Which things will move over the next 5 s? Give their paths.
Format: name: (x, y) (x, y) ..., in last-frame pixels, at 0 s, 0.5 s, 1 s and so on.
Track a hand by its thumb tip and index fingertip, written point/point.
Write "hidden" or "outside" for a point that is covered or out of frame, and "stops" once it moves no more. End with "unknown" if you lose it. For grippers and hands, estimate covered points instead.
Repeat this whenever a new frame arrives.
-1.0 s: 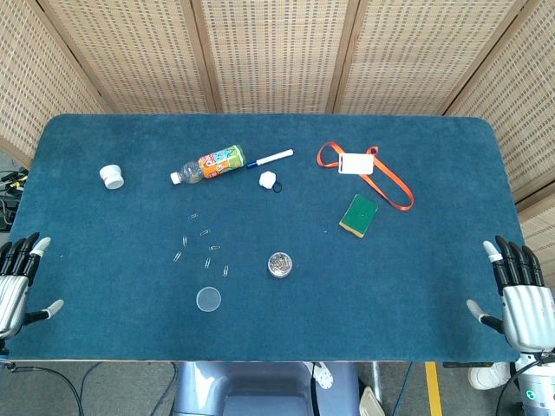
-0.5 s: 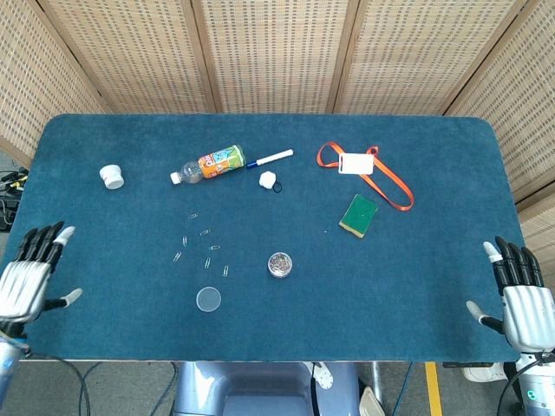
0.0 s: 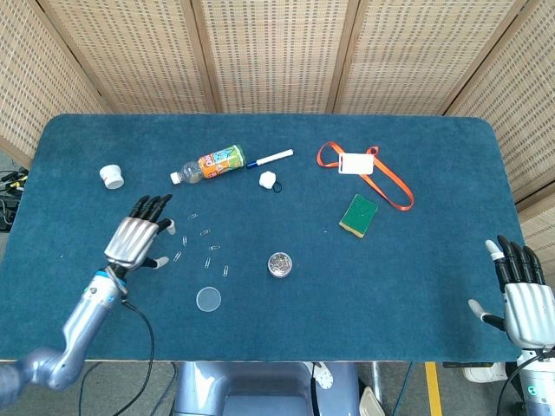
silver paper clip: (214, 248) (214, 248) (214, 248) (215, 250) (217, 248) (221, 244) (253, 262) (277, 267) stops
left robot hand: (167, 259)/(173, 232) (198, 251)/(202, 238) (205, 252)/(208, 240) (210, 252)/(212, 245) (213, 249)/(215, 245) (217, 244)/(218, 240) (249, 262)/(250, 257) (272, 266)/(274, 263) (272, 266)/(282, 247) (256, 256)/(276, 208) (230, 244)/(249, 186)
right robot hand: (471, 302)/(487, 242) (472, 301)/(488, 241) (472, 299)/(489, 240) (474, 298)/(492, 239) (474, 297)/(492, 238) (473, 297)/(491, 237) (472, 297)/(489, 237) (477, 296)/(498, 236) (481, 294)/(503, 234) (478, 295)/(500, 236) (475, 296)/(496, 237)

